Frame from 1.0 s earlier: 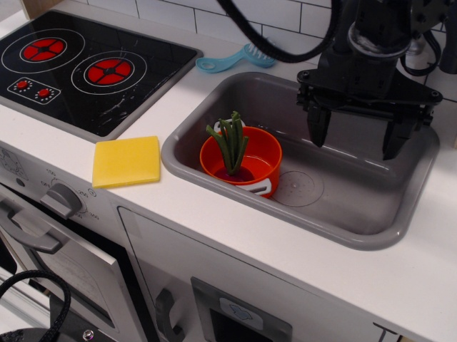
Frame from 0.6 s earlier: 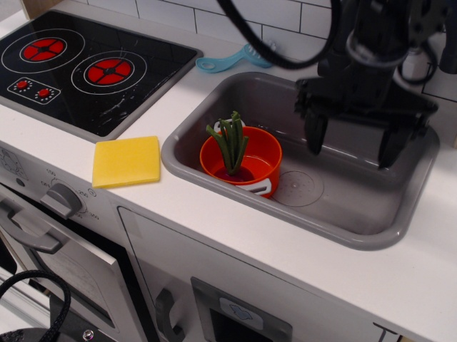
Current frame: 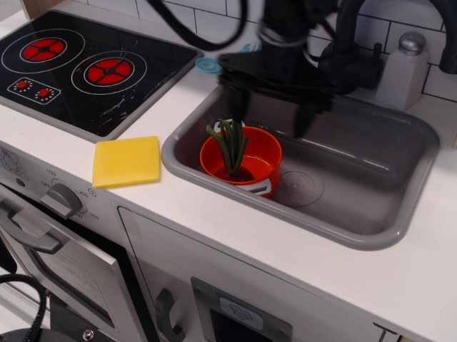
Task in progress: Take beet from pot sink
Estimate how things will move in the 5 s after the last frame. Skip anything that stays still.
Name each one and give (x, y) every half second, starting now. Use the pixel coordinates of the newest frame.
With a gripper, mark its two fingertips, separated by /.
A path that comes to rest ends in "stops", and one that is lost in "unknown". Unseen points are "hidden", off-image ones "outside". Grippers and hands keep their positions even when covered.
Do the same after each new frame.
purple beet with green stalks: (232, 159) (232, 159) (232, 159) (232, 158) (236, 150) (250, 133) (297, 131) (337, 152) (363, 173) stops
black two-finger gripper: (236, 124)/(299, 138) (194, 119)/(253, 129) (185, 138)/(241, 148) (207, 142)/(245, 151) (223, 129)/(240, 133) (240, 104)/(256, 107) (291, 102)/(308, 103) (342, 124)/(365, 127) (381, 146)/(413, 149) (366, 132)/(411, 134) (351, 118)/(409, 120)

